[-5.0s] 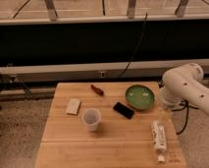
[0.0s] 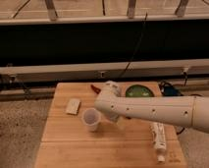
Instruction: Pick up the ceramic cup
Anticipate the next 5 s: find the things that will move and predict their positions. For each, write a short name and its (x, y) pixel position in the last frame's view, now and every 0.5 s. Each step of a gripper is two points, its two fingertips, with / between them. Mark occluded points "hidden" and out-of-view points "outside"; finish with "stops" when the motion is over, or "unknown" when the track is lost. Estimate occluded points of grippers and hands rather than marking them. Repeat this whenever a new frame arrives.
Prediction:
translucent white cup: (91, 119) (91, 119) (91, 120) (90, 120) (89, 120) (88, 121) (88, 121) (88, 121) (90, 119) (93, 118) (94, 115)
robot's right gripper: (120, 127)/(102, 112) (119, 127)/(101, 113) (118, 127)/(99, 114) (118, 125)/(99, 112) (116, 123)/(97, 111) (112, 123)/(92, 111) (110, 127)/(89, 116) (106, 129)/(88, 120) (99, 125)/(93, 123) (98, 119)/(97, 119) (99, 117)/(98, 116)

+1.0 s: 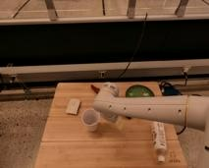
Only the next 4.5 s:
translucent white cup: (91, 120) (90, 120) (89, 120) (88, 121) (88, 121) (88, 121) (90, 119) (93, 118) (94, 115) (94, 113)
robot's right gripper: (118, 127)/(99, 114) (118, 125)/(99, 112) (116, 123)/(97, 111) (112, 123)/(92, 111) (110, 127)/(89, 116) (106, 129)/(88, 120) (99, 125)/(93, 123) (98, 119)/(97, 119) (99, 117)/(98, 116) (100, 115)/(99, 115)

